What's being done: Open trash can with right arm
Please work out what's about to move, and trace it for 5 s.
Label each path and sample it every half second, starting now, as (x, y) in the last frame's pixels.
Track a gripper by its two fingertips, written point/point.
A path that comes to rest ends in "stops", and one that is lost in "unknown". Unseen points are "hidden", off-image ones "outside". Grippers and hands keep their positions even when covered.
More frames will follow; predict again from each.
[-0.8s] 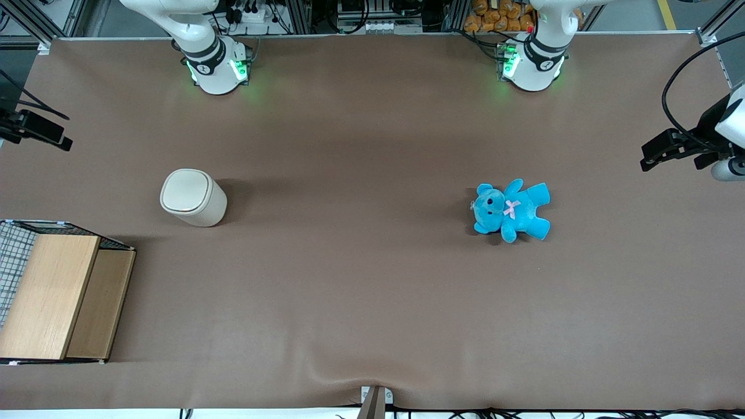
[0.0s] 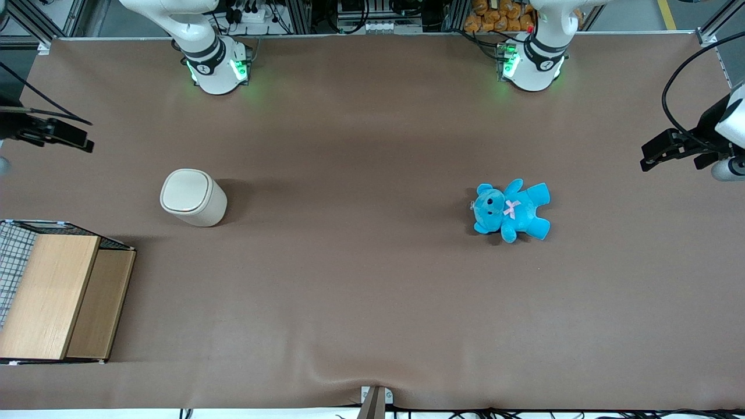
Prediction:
left gripper: (93, 144)/(91, 151) (120, 157)/(118, 163) (142, 165)/(140, 171) (157, 170)/(156, 176) (165, 176)/(163, 182) (167, 179)/(166, 185) (170, 182)/(168, 187) (172, 183)/(170, 189) (169, 180)/(167, 186) (166, 176)/(163, 182) (156, 170)/(153, 176)

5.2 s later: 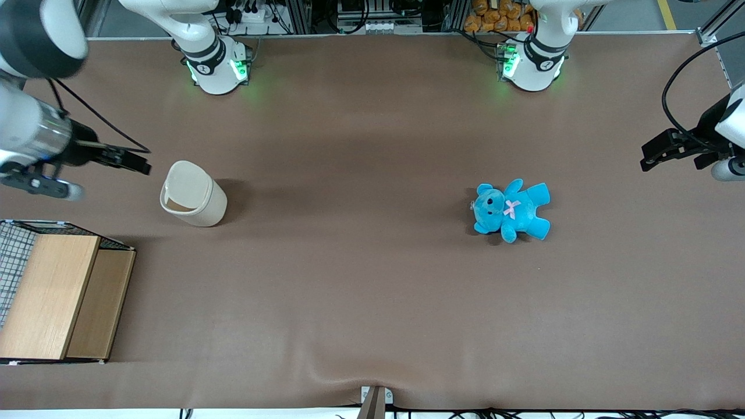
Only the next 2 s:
left gripper: (151, 166)/(148, 173) (106, 155)/(102, 162) (77, 141)/(73, 148) stops

